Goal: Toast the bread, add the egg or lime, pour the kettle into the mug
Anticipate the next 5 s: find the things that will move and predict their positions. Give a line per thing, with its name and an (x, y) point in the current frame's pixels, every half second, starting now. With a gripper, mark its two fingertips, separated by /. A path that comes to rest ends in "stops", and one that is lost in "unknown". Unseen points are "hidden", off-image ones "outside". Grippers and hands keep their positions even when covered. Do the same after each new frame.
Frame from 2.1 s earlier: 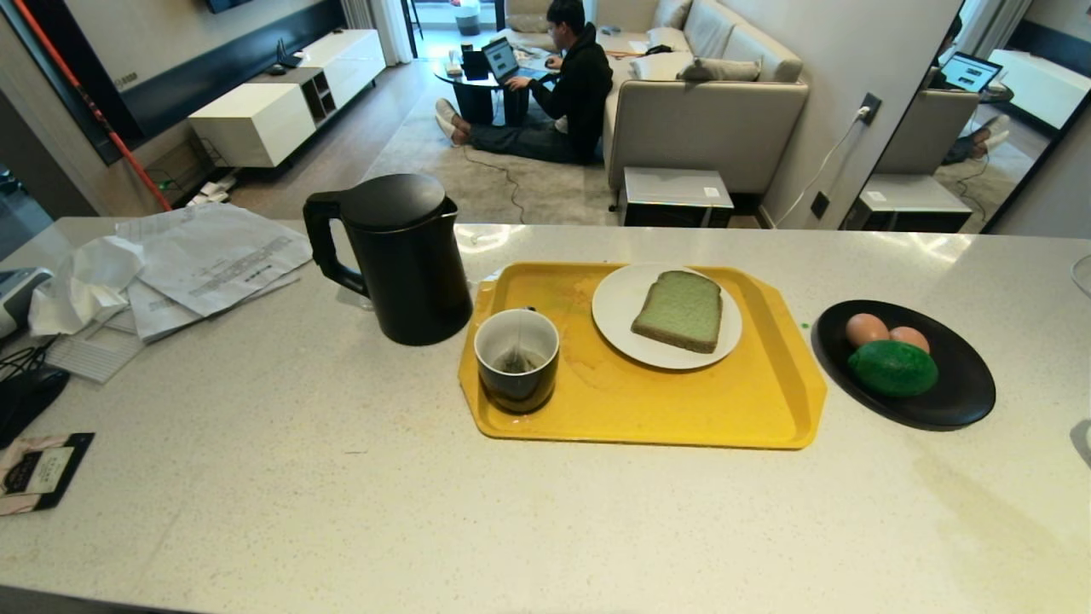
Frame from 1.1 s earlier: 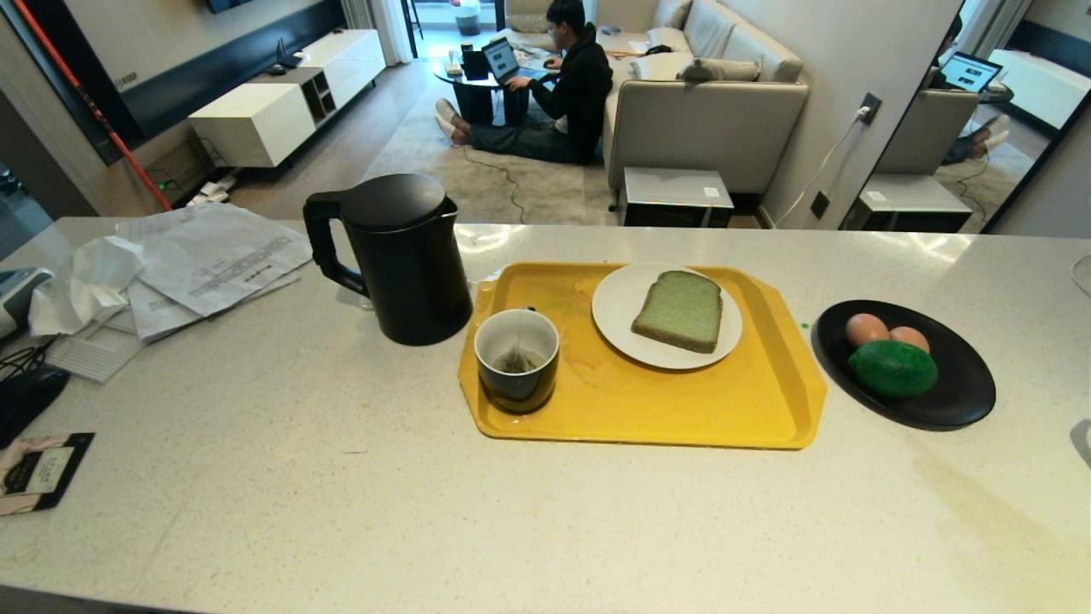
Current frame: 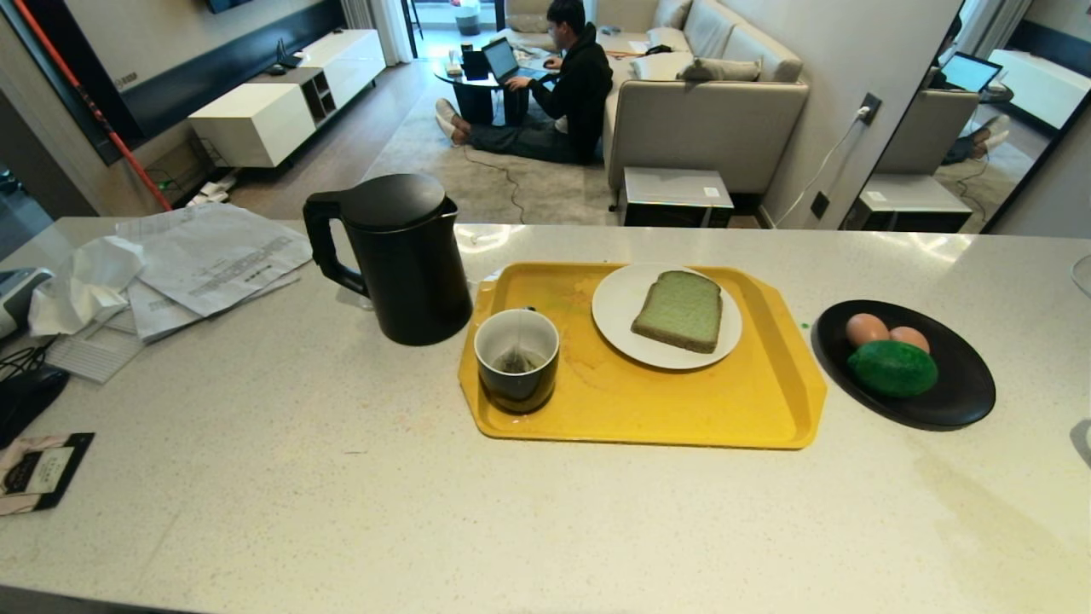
robot's right gripper: outside outside outside outside outside outside outside outside outside (1073, 239)/(1075, 239) (983, 291)/(984, 291)

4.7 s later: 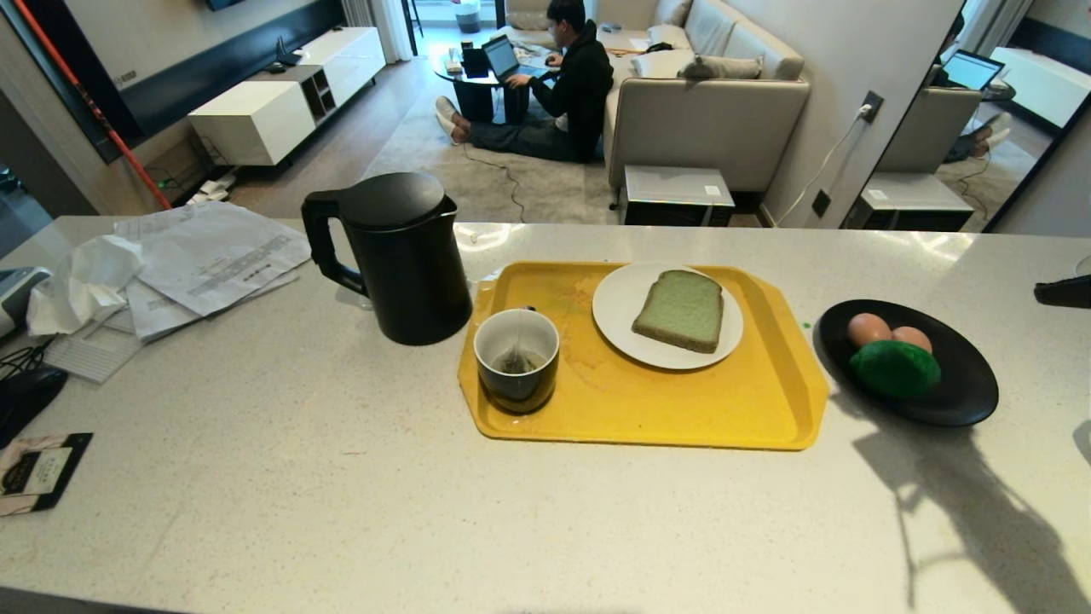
robot's right gripper: (1034, 284)/(1036, 283) (916, 282)/(943, 275) (768, 248)/(830, 254) (688, 267)/(762, 270) (658, 279)/(732, 276) (670, 275)/(741, 274) (677, 282)/(748, 281) (662, 285)/(733, 283) (657, 285)/(726, 282) (662, 291)/(720, 288) (685, 286)/(700, 285)

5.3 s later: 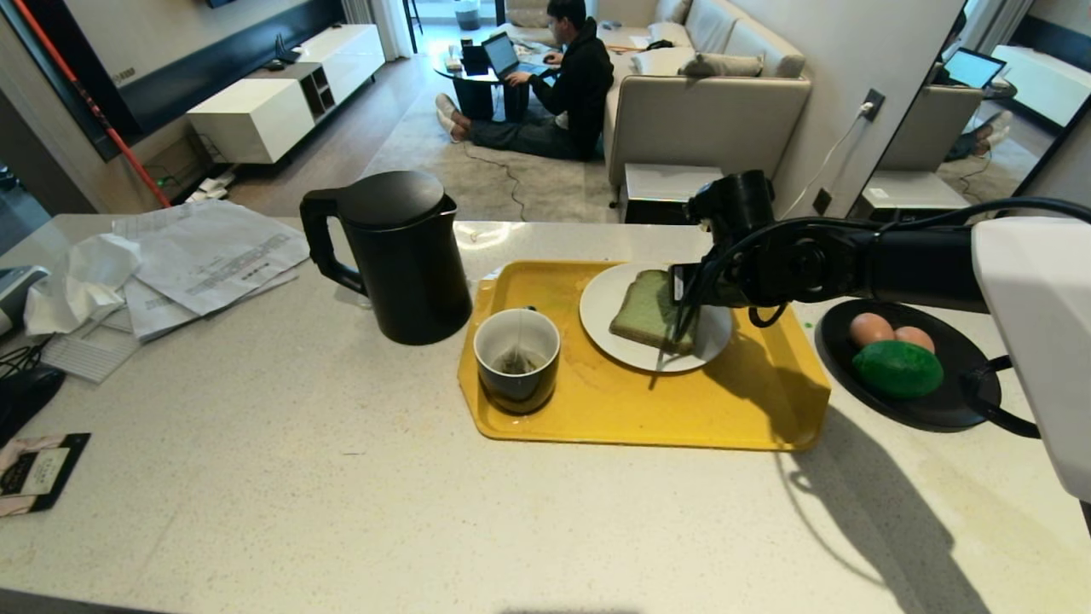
green bread slice: (658, 312) (663, 307) (690, 288) (746, 247) (817, 195) (933, 147) (1048, 119) (1066, 154) (1065, 204) (1063, 245) (1063, 252)
robot's right gripper: (693, 283)/(695, 283) (702, 270)/(703, 270) (724, 245)/(725, 245) (777, 203)/(778, 203) (871, 131)/(872, 131) (1010, 65)/(1012, 65) outside outside outside outside outside

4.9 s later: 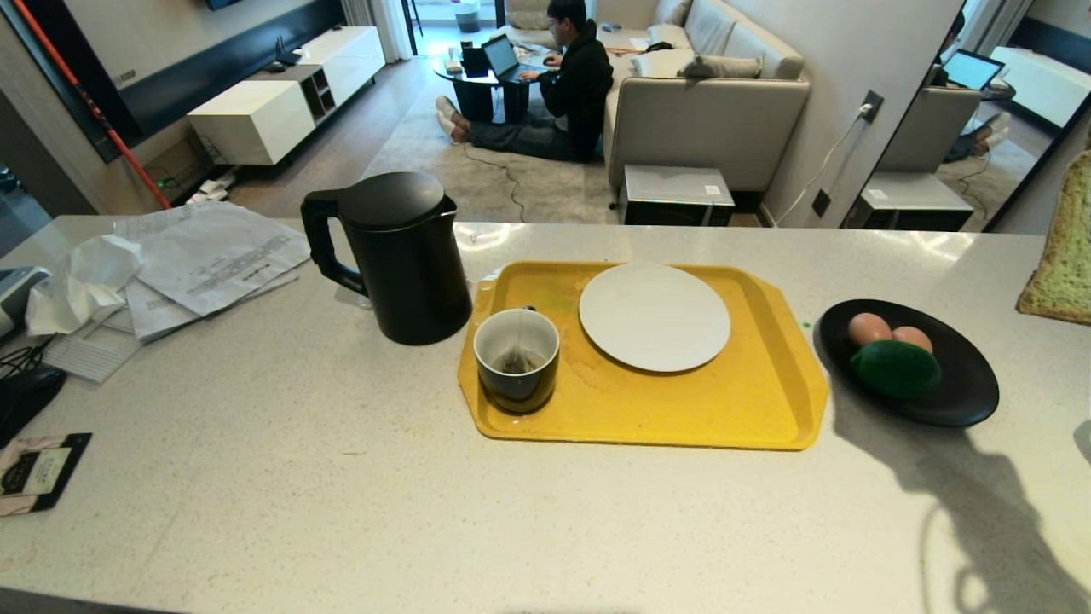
green bread slice: (1067, 258) (1053, 237) (1061, 242) (1067, 247) (1070, 249) (1077, 251) (1077, 246) (1076, 244) (1081, 256) (1081, 250) (1078, 243)
white plate: (655, 317) (655, 317) (655, 317) (655, 317) (653, 324) (648, 342) (644, 356) (643, 364) (641, 369) (641, 371) (628, 370)

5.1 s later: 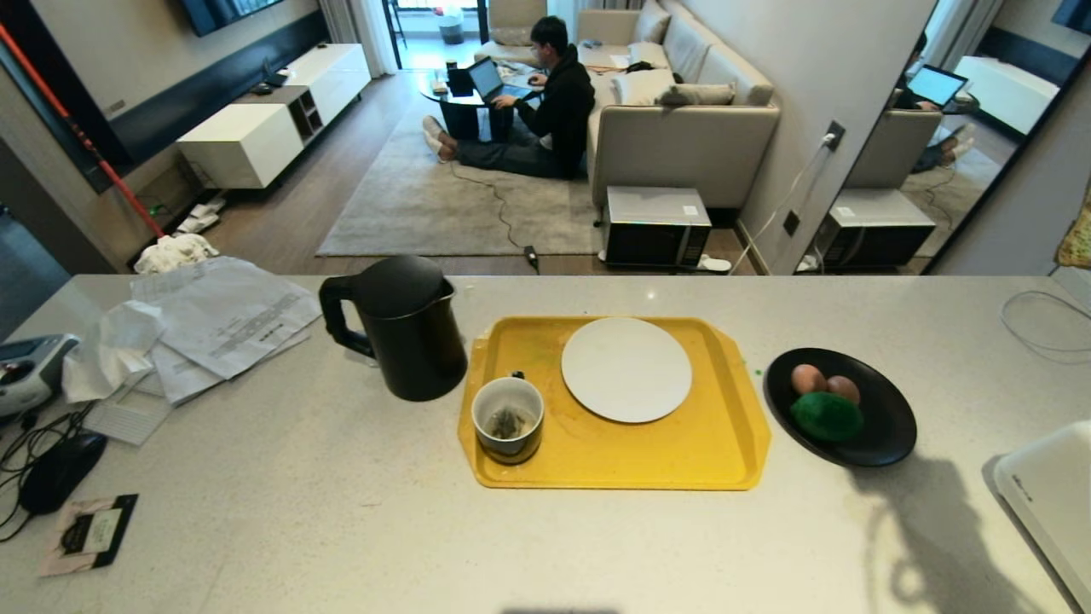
green bread slice: (1077, 242) (1084, 263) (1086, 269) (1065, 230) (1018, 209) (918, 215) (864, 226) (851, 240) (837, 254) (823, 263) (809, 270)
white plate: (626, 370) (499, 374) (370, 406) (359, 411) stops
robot's right gripper: outside outside outside outside (1086, 128)/(1088, 128) (952, 153)/(954, 153) (915, 174)/(917, 174) (895, 193)/(897, 193) (880, 213)/(882, 213) (864, 214)/(865, 214) (848, 221)/(849, 221)

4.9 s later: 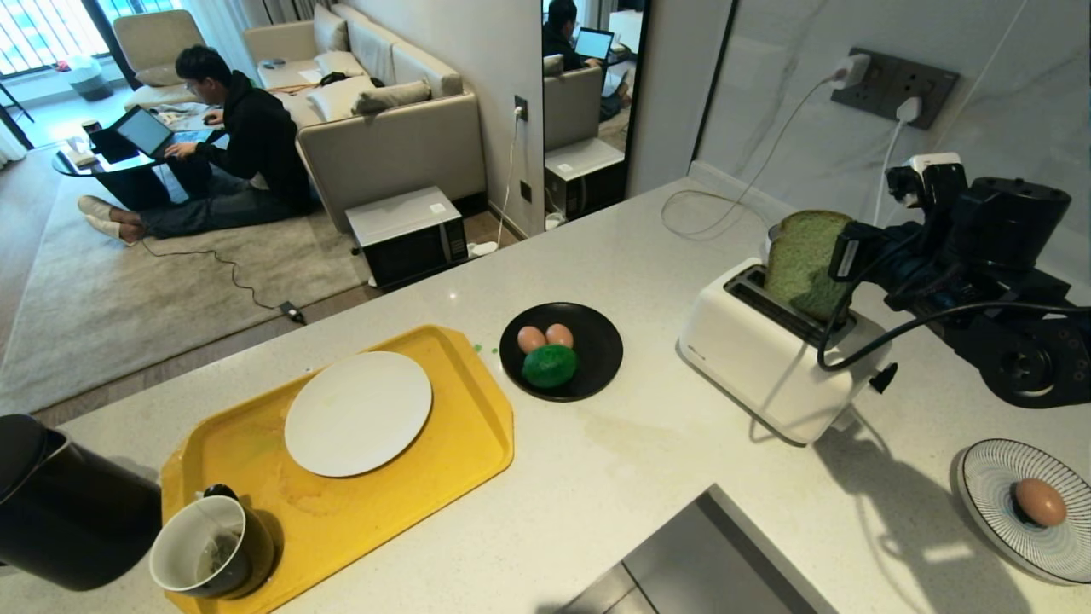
green bread slice: (810, 269) (804, 275) (799, 281) (804, 293) stops
robot's right gripper: (848, 223)/(849, 223) (843, 232)/(844, 232) (839, 240)/(840, 240) (815, 244)/(862, 243) (811, 244)/(882, 242) (831, 224)/(917, 222) (910, 225)/(965, 223) (1035, 275)/(1037, 275) (1088, 382)/(1089, 382) (936, 374)/(938, 374) (876, 381)/(877, 380)

